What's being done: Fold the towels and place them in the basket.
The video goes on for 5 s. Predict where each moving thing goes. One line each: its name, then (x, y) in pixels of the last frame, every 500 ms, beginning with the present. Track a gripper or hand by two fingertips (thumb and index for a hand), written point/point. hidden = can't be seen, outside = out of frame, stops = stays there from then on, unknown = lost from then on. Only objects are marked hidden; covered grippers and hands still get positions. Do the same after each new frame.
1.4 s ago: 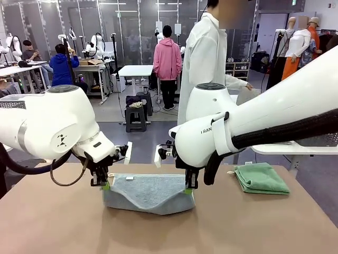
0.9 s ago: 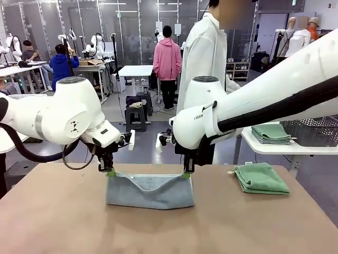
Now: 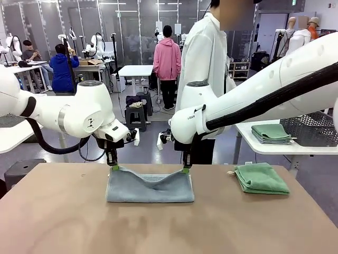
light gray towel: hidden hidden hidden hidden hidden (283, 124) (279, 126) (276, 128) (273, 129) stops
hand on the left: outside outside outside outside outside (283, 125)/(277, 129) (274, 130)/(269, 134) (265, 134)/(262, 139) (256, 138)/(253, 144) (243, 142)/(239, 147) (230, 146)/(225, 151)
robot's left gripper: (116, 169)/(116, 168) (115, 170)/(115, 170) (115, 172)/(115, 170) (115, 173)/(114, 163) (108, 167)/(107, 154) (80, 160)/(84, 147) (75, 158)/(80, 146) (77, 154)/(83, 143) stops
robot's right gripper: (185, 171)/(185, 172) (189, 170)/(189, 171) (190, 171)/(190, 173) (189, 162)/(188, 172) (194, 154)/(191, 167) (211, 154)/(209, 169) (212, 156)/(210, 171) (214, 166)/(203, 176) (210, 168)/(186, 164) (204, 169)/(180, 159) (205, 170)/(181, 160)

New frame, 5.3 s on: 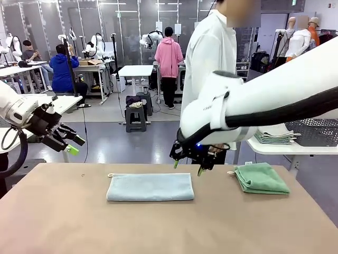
light blue towel: (151, 187) (151, 187) (151, 187) (151, 187) (151, 187) (151, 187) (151, 187) (151, 187) (153, 187) (169, 185) (179, 184)
dark plastic basket: (312, 128) (312, 126) (309, 123) (298, 115) hidden (264, 107) (263, 107) hidden hidden (262, 107) (262, 107)
hand on the left: (223, 148)/(217, 153) (228, 154)/(222, 159) (239, 156)/(233, 161) (274, 141)/(269, 147) (276, 139)/(271, 144) outside outside outside outside outside (253, 96)/(250, 101)
robot's right gripper: (198, 174)/(176, 166) (195, 182)/(176, 176) (197, 182)/(178, 178) (198, 180)/(179, 178) (199, 183)/(180, 181) (198, 186)/(181, 185) (195, 187)/(181, 185) (189, 187)/(184, 186) (187, 186)/(186, 185) (199, 183)/(198, 183) (211, 175)/(210, 175)

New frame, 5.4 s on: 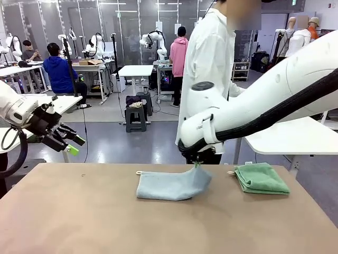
light blue towel: (175, 185) (159, 185) (155, 187) stops
hand on the left: outside outside (203, 146)/(198, 149) outside outside (145, 146)/(143, 150) (143, 145)/(141, 148) (153, 144)/(151, 147) (161, 143)/(158, 147) stops
robot's right gripper: (198, 167)/(197, 167) (162, 169)/(161, 169) (146, 174)/(145, 173) (144, 174)/(139, 172) (150, 176)/(135, 169) (178, 183)/(161, 175) (186, 187)/(168, 179) (186, 187)/(168, 179) (186, 187)/(168, 179) (184, 185)/(166, 177) (180, 189)/(163, 181)

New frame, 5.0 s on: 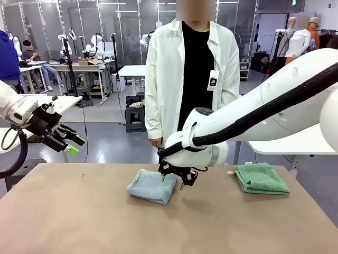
light blue towel: (153, 187) (153, 187) (152, 187) (151, 187) (151, 186) (162, 183) (207, 170) (238, 158) (247, 158) (247, 158) (249, 164)
robot's right gripper: (180, 189)/(163, 181) (176, 188)/(162, 181) (171, 187)/(166, 185) (169, 186)/(168, 186) (169, 187)/(168, 186) (175, 176)/(174, 175) (214, 154)/(213, 154) (241, 142)/(240, 142) (250, 142)/(248, 141) (250, 142)/(249, 142) (252, 148)/(251, 148)

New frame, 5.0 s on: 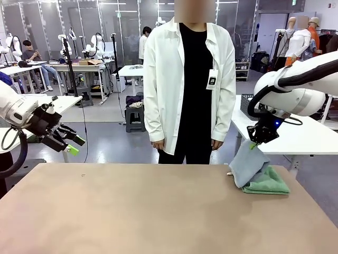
light blue towel: (249, 164) (253, 168) (257, 170) (258, 170) (258, 170) (258, 170) (258, 170) (258, 170) (258, 170) (258, 172) (261, 174)
hand on the left: (164, 146)/(162, 150) (165, 146)/(163, 150) (167, 146)/(164, 150) (168, 146)/(166, 150) (168, 146)/(166, 150) (169, 146)/(166, 150) (173, 145)/(171, 149) (183, 145)/(180, 149) (184, 149)/(182, 154) (173, 160)/(170, 165) (155, 165)/(151, 170)
hand on the right: (212, 147)/(214, 150) (212, 147)/(214, 150) (213, 146)/(215, 150) (214, 146)/(216, 150) (215, 147)/(216, 151) (215, 147)/(216, 151) (220, 148)/(221, 152) (223, 147)/(225, 152) (228, 147)/(230, 154) (256, 149)/(263, 157) (263, 170)/(282, 177)
robot's right gripper: (252, 148)/(251, 148) (261, 158)/(260, 157) (272, 165)/(269, 165) (277, 168)/(265, 164) (296, 157)/(279, 152) (328, 107)/(306, 98) outside/(320, 85) stops

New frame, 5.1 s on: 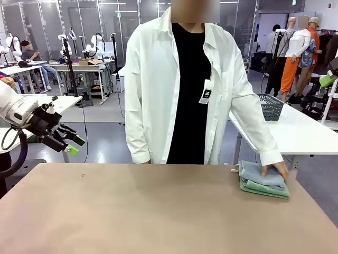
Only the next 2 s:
light blue towel: (261, 175) (243, 151) (254, 106) (262, 91) (262, 103)
green towel: (264, 183) (248, 158) (257, 112) (264, 96) (263, 109)
hand on the left: (151, 166)/(147, 171) outside (218, 160)/(213, 165) (231, 145)/(227, 149) (222, 151)/(218, 155)
hand on the right: (264, 175)/(285, 182) (248, 143)/(258, 140) (253, 101)/(257, 98) (259, 87)/(264, 88) (257, 101)/(262, 102)

